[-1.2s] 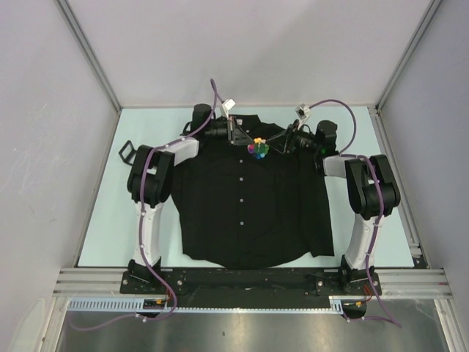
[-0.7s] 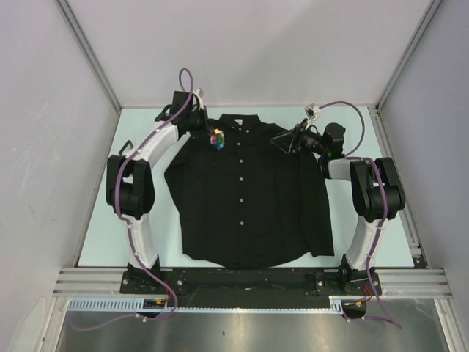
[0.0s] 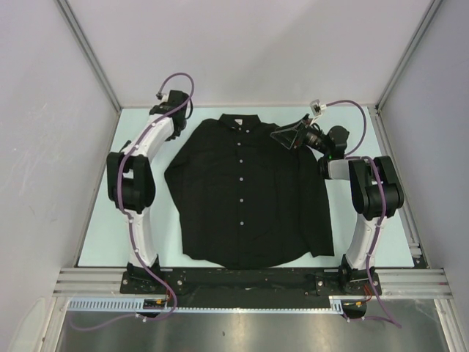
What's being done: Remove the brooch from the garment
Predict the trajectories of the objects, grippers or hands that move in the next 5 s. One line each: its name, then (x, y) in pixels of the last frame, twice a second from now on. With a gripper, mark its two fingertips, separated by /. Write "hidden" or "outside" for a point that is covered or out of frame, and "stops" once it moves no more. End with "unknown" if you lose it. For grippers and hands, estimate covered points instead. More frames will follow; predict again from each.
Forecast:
robot's left gripper: (153, 140)/(153, 140) (139, 147)/(139, 147) (137, 147)/(137, 147) (136, 148)/(136, 148) (135, 148)/(135, 148) (136, 150)/(136, 150) (136, 150)/(137, 150) (135, 150)/(139, 151) (134, 151)/(143, 154) (135, 146)/(149, 148) (181, 142)/(206, 141)
robot's right gripper: (272, 134)/(276, 129) (272, 134)/(276, 129) (272, 134)/(276, 129) (272, 134)/(276, 129) (272, 134)/(276, 129) (272, 134)/(276, 130) (272, 134)/(276, 130) (272, 134)/(276, 129) (272, 134)/(276, 129) (272, 137)/(277, 133) (289, 125)/(308, 125)

